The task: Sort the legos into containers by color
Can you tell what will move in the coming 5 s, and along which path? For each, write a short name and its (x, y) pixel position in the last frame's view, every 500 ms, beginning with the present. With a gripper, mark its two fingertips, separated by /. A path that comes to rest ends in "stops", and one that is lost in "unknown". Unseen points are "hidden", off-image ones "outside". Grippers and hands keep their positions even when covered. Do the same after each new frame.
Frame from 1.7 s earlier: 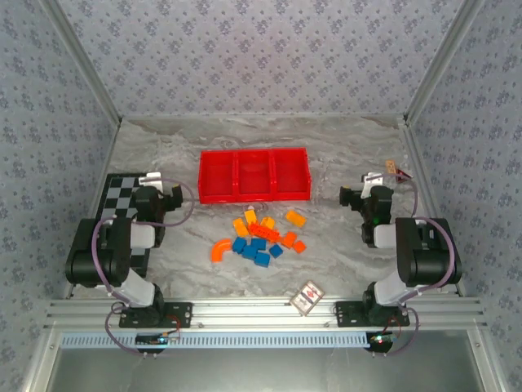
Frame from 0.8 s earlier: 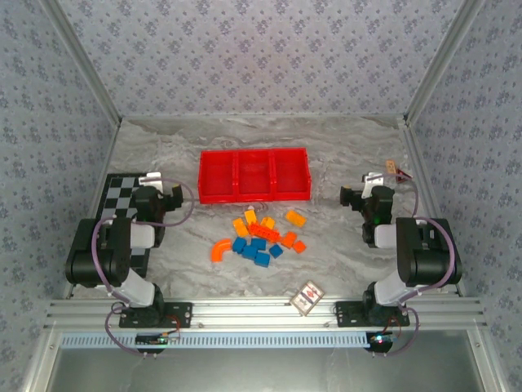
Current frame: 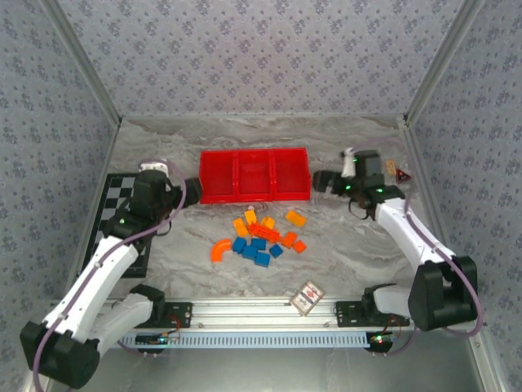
yellow lego brick: (295, 218) (295, 218) (295, 218) (295, 218) (292, 219) (291, 206) (293, 186) (294, 178) stops
robot's left gripper: (162, 189)/(192, 182) (158, 222)/(187, 215) (160, 221)/(188, 215) (163, 222)/(190, 216) (156, 226)/(184, 219) (142, 230)/(171, 221) (144, 230)/(173, 221) (146, 231)/(176, 221) stops
robot's right gripper: (316, 179)/(342, 182) (289, 224)/(314, 215) (284, 228)/(306, 215) (287, 225)/(301, 215) (288, 222)/(295, 218) (283, 200)/(290, 195) (291, 178)/(298, 176) (286, 175)/(295, 173) (285, 175)/(296, 172) (285, 165)/(309, 163) (282, 192)/(312, 194)

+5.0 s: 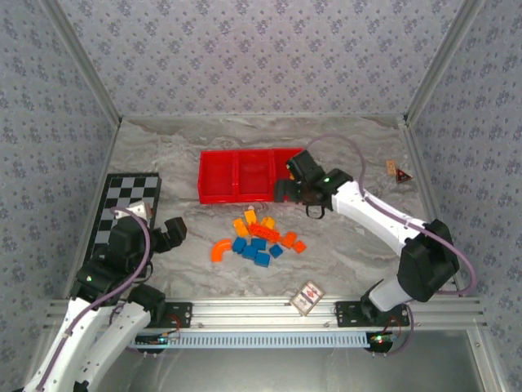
small yellow lego brick: (268, 223) (268, 223) (270, 223) (277, 222) (282, 222) (283, 223) (283, 223) (285, 210) (290, 187) (290, 177) hidden
robot's right gripper: (281, 193)/(311, 195) (267, 217)/(290, 217) (261, 219)/(283, 216) (272, 221)/(293, 216) (275, 219)/(296, 212) (276, 220)/(295, 212) (278, 224)/(292, 219) (280, 216)/(288, 213) (287, 176)/(295, 174) (284, 169)/(296, 168) (280, 167)/(304, 166)

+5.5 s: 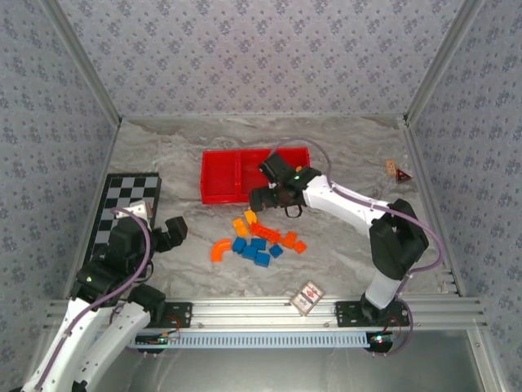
yellow lego brick: (250, 216) (250, 216) (250, 216) hidden hidden (291, 163) (289, 165) (286, 168) hidden (285, 167) (285, 167)
robot's right gripper: (257, 203)/(285, 198) (244, 215)/(266, 210) (243, 217)/(258, 212) (248, 219)/(259, 215) (251, 214)/(258, 211) (279, 172)/(286, 170) (284, 158)/(292, 157) (283, 162)/(295, 160) (276, 169)/(303, 164) (249, 207)/(277, 197) (231, 234)/(255, 223)

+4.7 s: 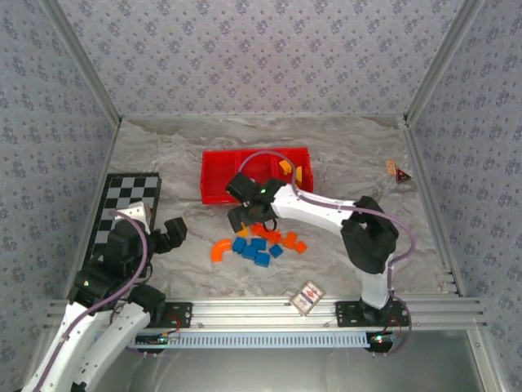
yellow lego brick: (240, 227) (240, 229) (240, 229) (239, 229) (241, 214) (275, 187) (293, 175) (290, 182) stops
robot's right gripper: (240, 222)/(267, 211) (225, 232)/(248, 221) (227, 234)/(245, 223) (233, 230)/(242, 225) (237, 211)/(244, 206) (283, 160)/(291, 158) (286, 170)/(298, 169) (284, 178)/(304, 178) (293, 216)/(319, 217) (298, 236)/(317, 237) (298, 242)/(318, 233)

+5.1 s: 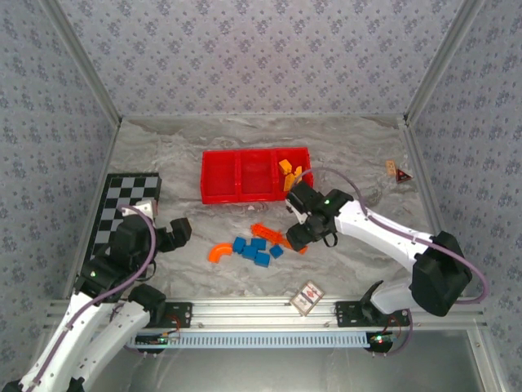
small square orange lego: (301, 247) (301, 247) hidden hidden hidden hidden hidden hidden hidden (252, 174) (252, 174)
robot's right gripper: (297, 242)/(317, 231) (302, 258)/(314, 239) (299, 256)/(309, 240) (300, 254)/(303, 248) (304, 231)/(307, 226) (276, 160)/(280, 156) (255, 168)/(258, 165) (252, 177)/(261, 168) (259, 172)/(276, 164) (297, 226)/(318, 230) (285, 231)/(303, 235)

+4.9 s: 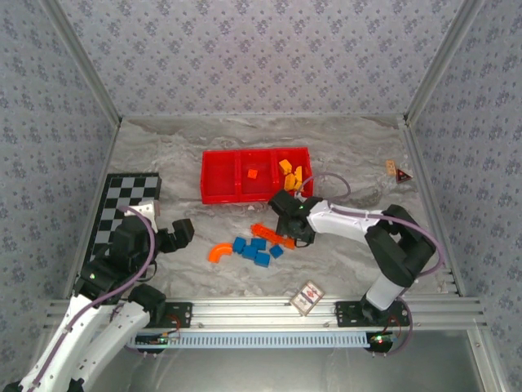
rectangular orange lego brick: (291, 240) (293, 243) (293, 243) (282, 213) (265, 174) (259, 180) stops
robot's right gripper: (285, 230)/(304, 234) (291, 232)/(304, 235) (294, 236)/(303, 237) (281, 211)/(289, 211) (260, 160)/(267, 159) (253, 168)/(264, 167) (251, 166)/(270, 164) (260, 185)/(287, 181) (264, 232)/(286, 216) (268, 241)/(278, 229) (267, 241)/(277, 228)

